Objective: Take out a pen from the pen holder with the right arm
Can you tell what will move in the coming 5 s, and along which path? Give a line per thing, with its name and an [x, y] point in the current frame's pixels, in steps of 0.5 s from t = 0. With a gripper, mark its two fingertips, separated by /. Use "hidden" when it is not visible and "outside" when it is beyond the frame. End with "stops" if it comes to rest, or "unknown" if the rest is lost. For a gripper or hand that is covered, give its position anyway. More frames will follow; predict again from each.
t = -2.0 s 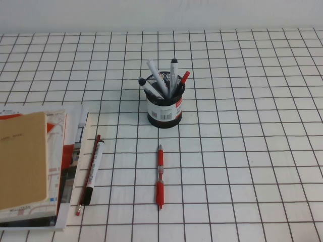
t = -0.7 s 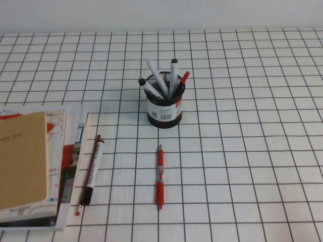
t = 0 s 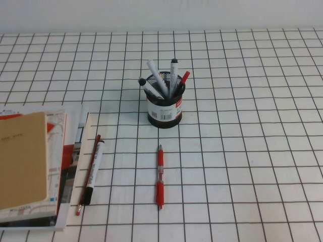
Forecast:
black robot gripper: outside outside [272, 144]/[275, 125] [175, 129]/[180, 109] [160, 114]/[169, 97] [145, 98]/[158, 84] [145, 96]/[156, 84] [148, 90]/[155, 84] [148, 89]/[154, 84] [148, 88]/[154, 82] [152, 88]/[159, 83]

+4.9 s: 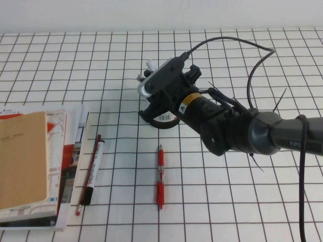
white marker with black cap: [159, 92] [177, 115] [195, 138] [198, 170] [178, 184] [171, 176] [171, 171] stops
black robot gripper: [148, 86]/[155, 81] [167, 97]/[175, 93] [186, 108]/[195, 106] [191, 136]/[201, 135] [173, 155]/[183, 155] [166, 150]/[175, 150] [165, 149]/[174, 148] [160, 137]/[175, 136] [222, 151]/[239, 152] [284, 201]/[301, 203] outside

